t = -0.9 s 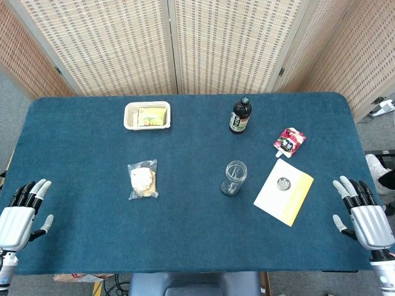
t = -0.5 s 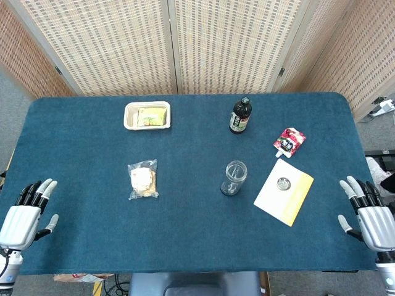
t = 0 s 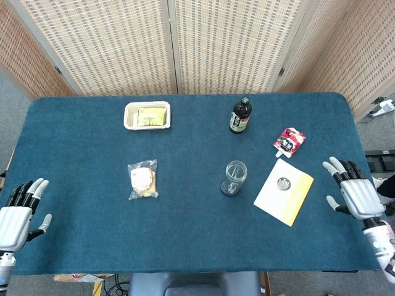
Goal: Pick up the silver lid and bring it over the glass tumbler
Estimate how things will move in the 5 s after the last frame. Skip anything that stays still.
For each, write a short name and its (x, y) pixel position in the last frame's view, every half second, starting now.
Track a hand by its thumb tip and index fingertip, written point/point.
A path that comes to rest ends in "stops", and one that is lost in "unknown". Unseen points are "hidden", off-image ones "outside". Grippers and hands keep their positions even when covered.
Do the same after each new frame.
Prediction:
silver lid: (283, 184) (283, 184) (283, 184) (283, 184) (283, 184) (283, 184) (283, 182) (280, 173) (262, 163) (244, 166) (235, 168)
left robot hand: (49, 216)/(47, 181) (44, 215)/(40, 180) (42, 215)/(37, 180) (41, 214)/(35, 179) (39, 213)/(34, 179) (39, 213)/(34, 179) (41, 213)/(35, 179) (43, 213)/(39, 179) (41, 212)/(36, 178) (36, 214)/(28, 179) (32, 215)/(24, 180)
right robot hand: (328, 197)/(325, 163) (306, 187)/(301, 166) (295, 184)/(290, 171) (289, 187)/(285, 178) (286, 186)/(283, 181) (285, 186)/(281, 181) (286, 183)/(283, 179) (284, 173)/(281, 169) (265, 164)/(262, 159) (246, 167)/(242, 162) (237, 169)/(233, 164)

